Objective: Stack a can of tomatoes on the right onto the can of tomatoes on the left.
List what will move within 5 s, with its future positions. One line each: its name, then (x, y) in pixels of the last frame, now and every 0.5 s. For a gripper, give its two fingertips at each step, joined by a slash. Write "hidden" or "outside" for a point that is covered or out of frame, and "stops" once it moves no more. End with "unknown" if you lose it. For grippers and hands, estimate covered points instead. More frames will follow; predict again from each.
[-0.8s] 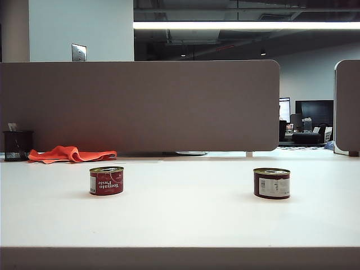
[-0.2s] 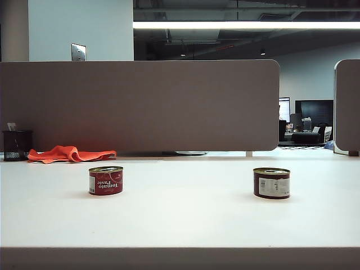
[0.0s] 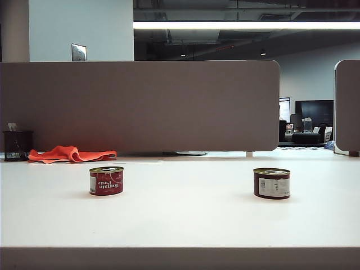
tomato paste can with white label: (272, 183) (272, 183) (272, 183) (272, 183) (272, 183) (272, 183) (272, 183) (274, 182) (176, 129) (122, 140) (112, 150)
robot's left gripper: outside outside outside (2, 4)/outside (11, 4)/outside (6, 14)/outside (2, 14)/outside outside outside outside/(27, 4) outside/(27, 5)
robot's right gripper: outside outside (320, 13)/(321, 13) (278, 64)/(323, 64) (265, 127)/(313, 130) (253, 167)/(298, 167) (251, 176)/(296, 177) (258, 175)/(287, 176) (164, 88)/(189, 94) (106, 136)/(134, 136) (96, 143)/(126, 143)

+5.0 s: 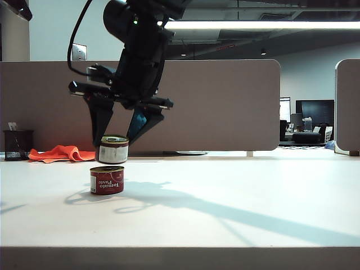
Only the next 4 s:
tomato paste can with white label: (112, 150) (107, 158) stops
robot's left gripper: outside/(27, 5) outside/(27, 5) outside outside outside outside outside outside outside
robot's right gripper: (96, 143)/(126, 144) (88, 143)/(124, 144) (187, 36)/(188, 36) outside outside outside outside outside outside

